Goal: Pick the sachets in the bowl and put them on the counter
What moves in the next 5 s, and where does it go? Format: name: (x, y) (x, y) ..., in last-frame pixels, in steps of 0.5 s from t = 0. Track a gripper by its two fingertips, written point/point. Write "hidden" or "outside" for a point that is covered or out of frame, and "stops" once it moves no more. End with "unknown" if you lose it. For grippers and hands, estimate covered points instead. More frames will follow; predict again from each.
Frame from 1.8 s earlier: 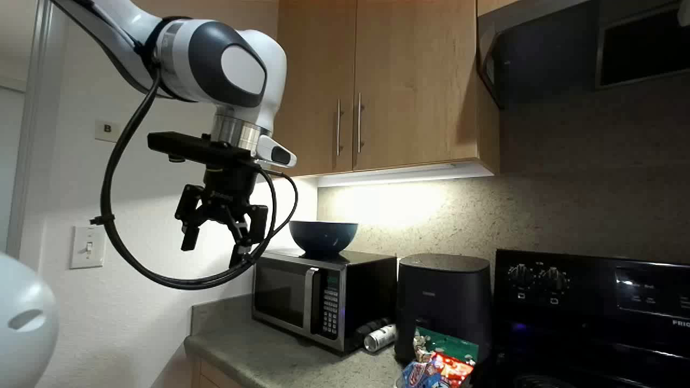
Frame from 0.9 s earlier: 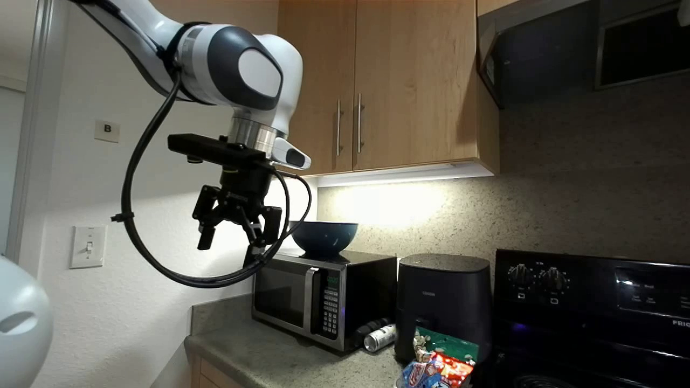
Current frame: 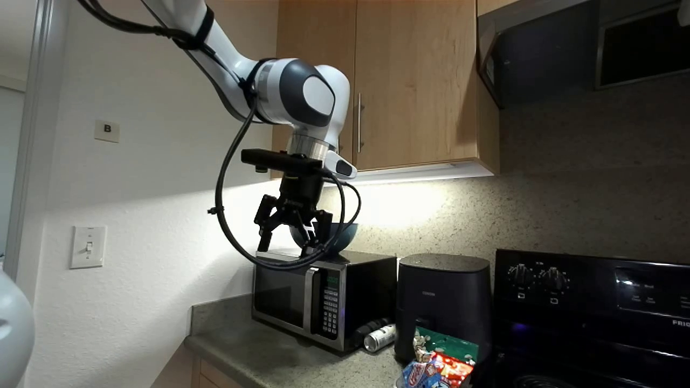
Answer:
blue snack sachet: (424, 377) (424, 377) (424, 377) (424, 377) (424, 377) (424, 377) (418, 376) (416, 372) (406, 350) (378, 321) (348, 320)
gripper: (301, 267)/(265, 253) (328, 283)/(293, 270) (359, 310)/(324, 295) (362, 312)/(328, 297) (398, 339)/(363, 324) (424, 360)/(387, 346) (430, 373)/(400, 361) (426, 373)/(413, 368) (411, 349)/(411, 349) (377, 312)/(376, 312) (342, 319)/(341, 319)

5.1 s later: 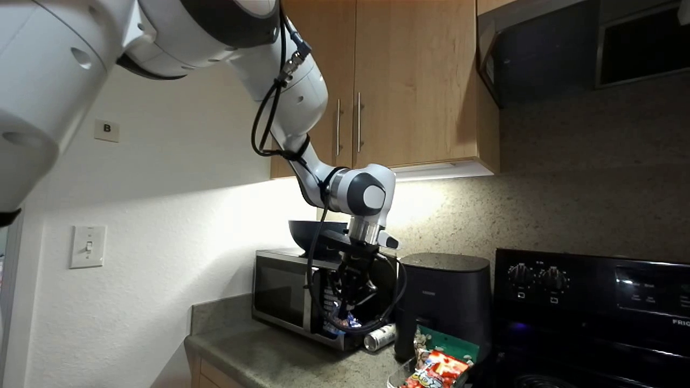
blue snack sachet: (341, 322) (339, 327) (346, 348) (341, 381) stops
red snack sachet: (437, 372) (437, 372) (437, 372) (437, 372) (437, 372) (437, 372) (437, 372) (437, 373) (432, 378) (424, 368) (394, 334)
gripper: (342, 320)/(342, 319) (339, 324)/(339, 324) (347, 343)/(346, 343) (355, 362)/(346, 359) (368, 345)/(344, 338) (385, 341)/(354, 328) (391, 348)/(361, 334) (426, 372)/(397, 358) outside/(416, 380) (429, 379)/(419, 374) (393, 330)/(388, 327)

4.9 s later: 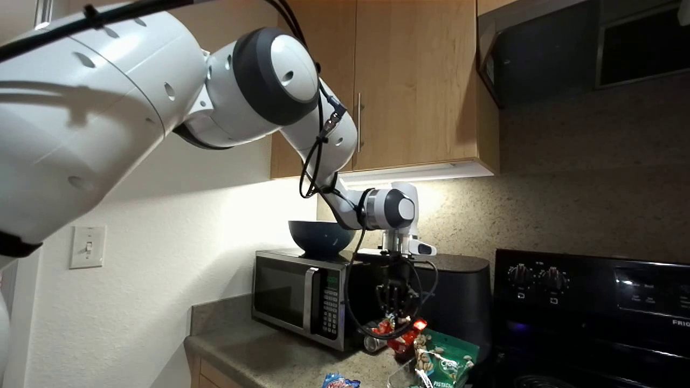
red snack sachet: (398, 335) (365, 327) (357, 341) (355, 361) stops
green snack sachet: (445, 359) (445, 359) (445, 359) (445, 359) (445, 359) (445, 359) (445, 361) (445, 364) (445, 366) (439, 362) (409, 332)
gripper: (399, 334)/(394, 332) (361, 324)/(355, 323) (355, 345)/(349, 344) (364, 352)/(347, 350) (390, 322)/(361, 320) (418, 338)/(390, 332) (445, 372)/(416, 363) (442, 384)/(424, 377) (436, 381)/(431, 380) (431, 368)/(427, 367) (405, 326)/(401, 325)

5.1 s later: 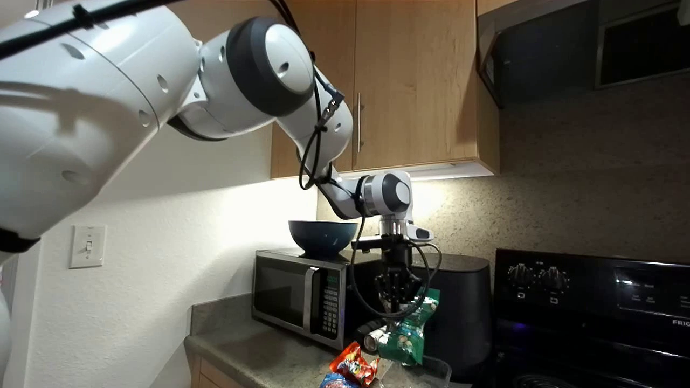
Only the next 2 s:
green snack sachet: (404, 328) (397, 340) (389, 352) (383, 361) (383, 359)
gripper: (400, 321)/(396, 320) (361, 299)/(358, 299) (360, 326)/(356, 326) (383, 338)/(366, 336) (388, 310)/(357, 309)

